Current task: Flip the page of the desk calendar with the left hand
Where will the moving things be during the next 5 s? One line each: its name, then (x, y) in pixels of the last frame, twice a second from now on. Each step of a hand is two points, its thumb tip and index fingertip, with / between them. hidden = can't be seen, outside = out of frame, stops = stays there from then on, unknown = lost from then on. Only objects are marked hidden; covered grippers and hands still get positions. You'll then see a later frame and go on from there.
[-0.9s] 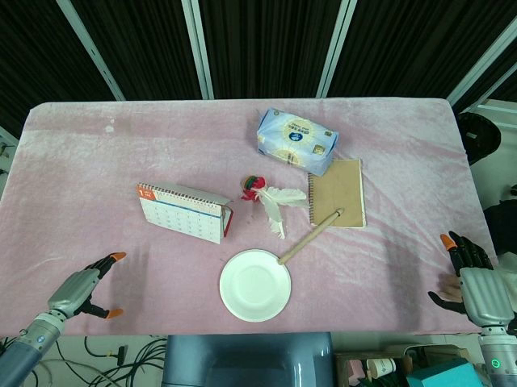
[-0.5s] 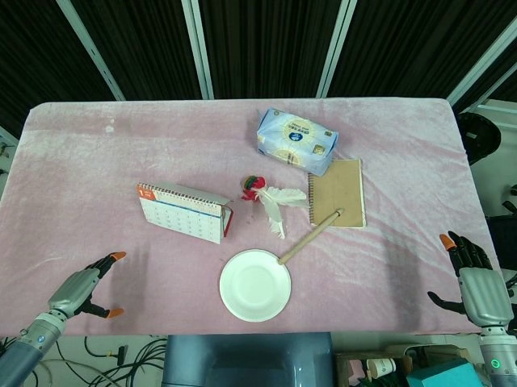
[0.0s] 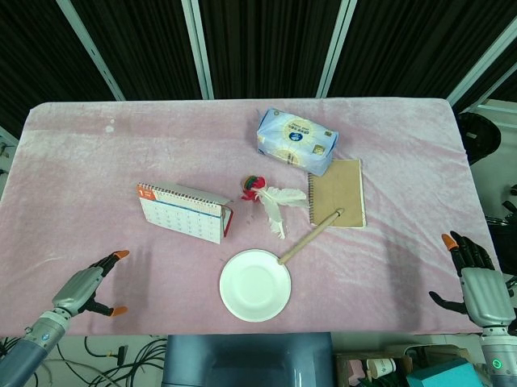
left robot hand: (127, 309)/(129, 252) (128, 285)/(120, 230) (145, 266)/(130, 218) (157, 264)/(141, 218) (163, 264)/(147, 218) (168, 264)/(151, 218) (173, 265)/(155, 219) (173, 268)/(155, 222) (166, 271)/(152, 225) (170, 270)/(158, 228) (175, 266)/(169, 224)

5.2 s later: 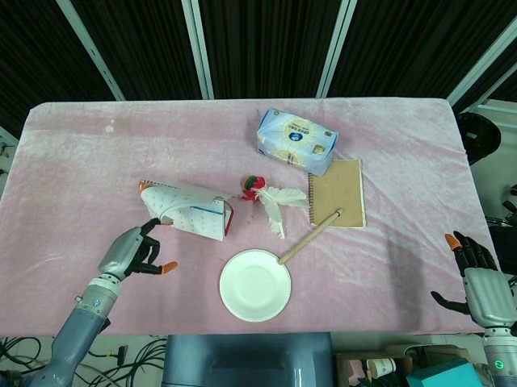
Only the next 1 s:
white spiral desk calendar: (187, 210) (188, 195) (187, 199)
left robot hand: (177, 264)/(173, 222) (178, 247)/(175, 205) (171, 231)/(168, 178)

